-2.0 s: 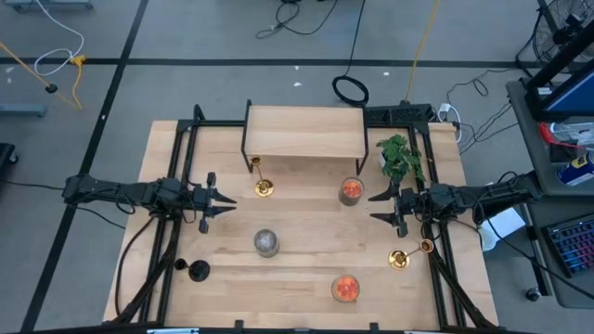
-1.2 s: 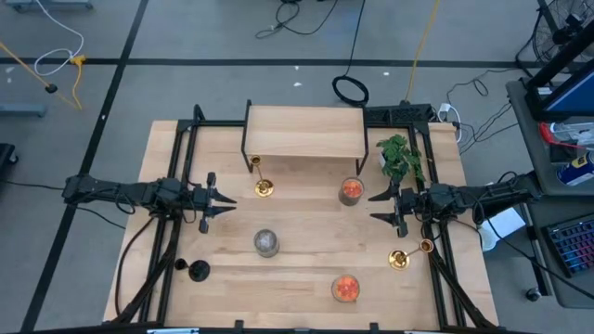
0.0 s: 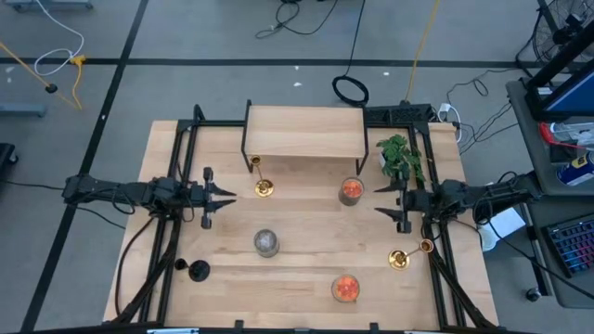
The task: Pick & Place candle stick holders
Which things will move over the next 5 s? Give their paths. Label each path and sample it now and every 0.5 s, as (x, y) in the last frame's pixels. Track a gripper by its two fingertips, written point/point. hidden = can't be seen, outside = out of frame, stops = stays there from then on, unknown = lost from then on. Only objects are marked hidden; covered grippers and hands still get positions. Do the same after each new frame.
gold candlestick holder: (262, 178) (262, 178) (262, 178) (262, 178) (262, 177) (262, 176) (267, 166) (269, 147) (259, 113) (255, 98) (255, 96)
robot's left gripper: (237, 195)/(237, 201) (232, 178)/(233, 186) (237, 163)/(241, 177) (254, 160)/(260, 172) (260, 159)/(265, 170) (263, 164)/(263, 165) (269, 167)/(269, 169) (270, 133)/(271, 135) (251, 91)/(251, 91) (252, 80)/(252, 80) (253, 81)/(254, 83)

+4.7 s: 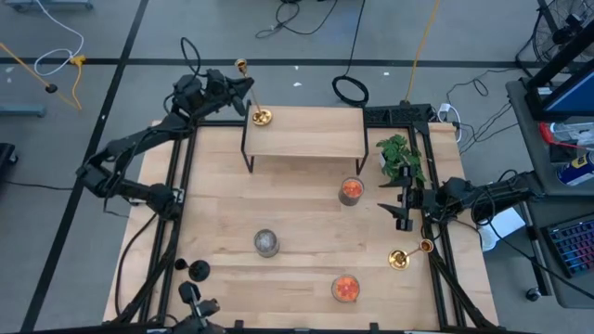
robot's left gripper: (252, 80)/(253, 81) (253, 80)/(255, 83) (253, 82)/(255, 85) (253, 82)/(259, 91) (253, 83)/(258, 92) (252, 87)/(256, 97) (241, 85)/(245, 97) (239, 91)/(243, 103) (241, 95)/(244, 106) (242, 97)/(245, 108) (244, 101)/(247, 112)
robot's right gripper: (376, 205)/(377, 190) (376, 205)/(377, 190) (376, 206)/(376, 190) (376, 230)/(370, 216) (385, 247)/(375, 234) (387, 246)/(377, 234) (388, 227)/(381, 212) (410, 214)/(401, 199) (411, 233)/(401, 221) (419, 246)/(408, 237) (433, 263)/(420, 256)

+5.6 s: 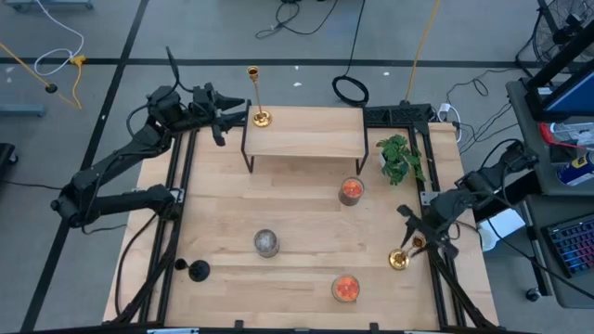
gold candlestick holder: (407, 253) (395, 250) (366, 216) (368, 136) (363, 123) (359, 109) (355, 98) stops
robot's left gripper: (245, 101)/(247, 112) (244, 100)/(247, 112) (244, 100)/(247, 112) (245, 100)/(247, 111) (245, 100)/(247, 111) (245, 100)/(247, 111) (245, 103)/(248, 114) (245, 103)/(248, 114) (245, 103)/(248, 114) (245, 113)/(247, 124) (236, 136)/(237, 149)
robot's right gripper: (410, 256)/(402, 248) (396, 251)/(392, 247) (362, 214)/(362, 208) (370, 116)/(374, 112) (353, 70)/(357, 68) (353, 66)/(357, 64) (351, 67)/(358, 64) (351, 67)/(358, 64) (348, 70)/(360, 64) (347, 89)/(362, 80) (341, 121)/(353, 108)

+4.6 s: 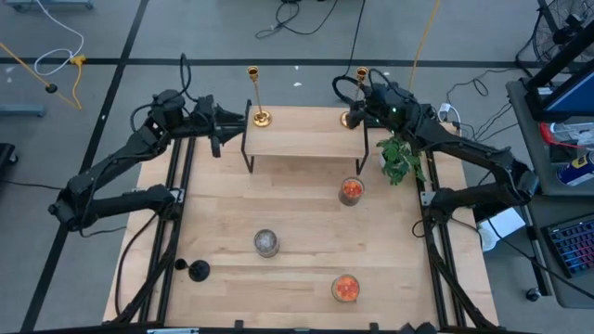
black candlestick holder: (193, 269) (193, 269) (193, 269) (193, 269) (194, 270) (211, 248) (239, 211) (267, 175) (296, 142) (308, 117) (305, 108)
robot's left gripper: (244, 118)/(246, 129) (231, 142)/(233, 154) (222, 190)/(220, 202) (198, 229)/(194, 240) (198, 262)/(191, 270) (211, 264)/(210, 265) (237, 241)/(237, 242) (263, 169)/(263, 170) (301, 133)/(301, 134) (309, 108)/(309, 109) (307, 100)/(308, 100)
robot's right gripper: (347, 96)/(361, 86) (341, 128)/(352, 115) (329, 152)/(337, 137) (327, 157)/(335, 141) (327, 157)/(335, 141) (327, 157)/(335, 141) (325, 158)/(333, 141) (318, 159)/(326, 142) (321, 164)/(328, 148) (324, 176)/(329, 161) (333, 178)/(338, 163)

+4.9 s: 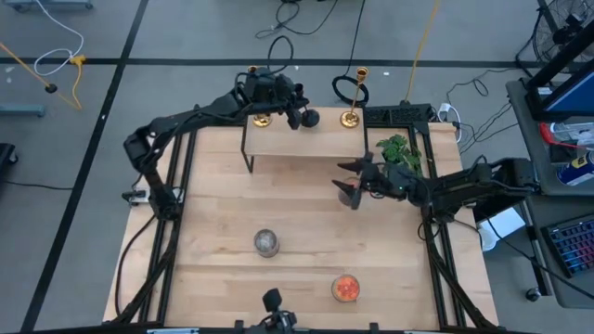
gray candle in glass jar: (266, 243) (266, 243) (266, 243) (266, 243) (266, 243) (266, 243) (266, 242) (266, 240) (266, 228) (270, 173) (264, 139)
robot's left gripper: (306, 100)/(306, 101) (303, 102)/(303, 103) (302, 101)/(304, 104) (297, 102)/(300, 107) (288, 138)/(289, 144) (270, 197)/(269, 204) (266, 222)/(264, 229) (266, 225)/(264, 232) (272, 218)/(272, 219) (274, 156)/(274, 156) (256, 120)/(256, 120)

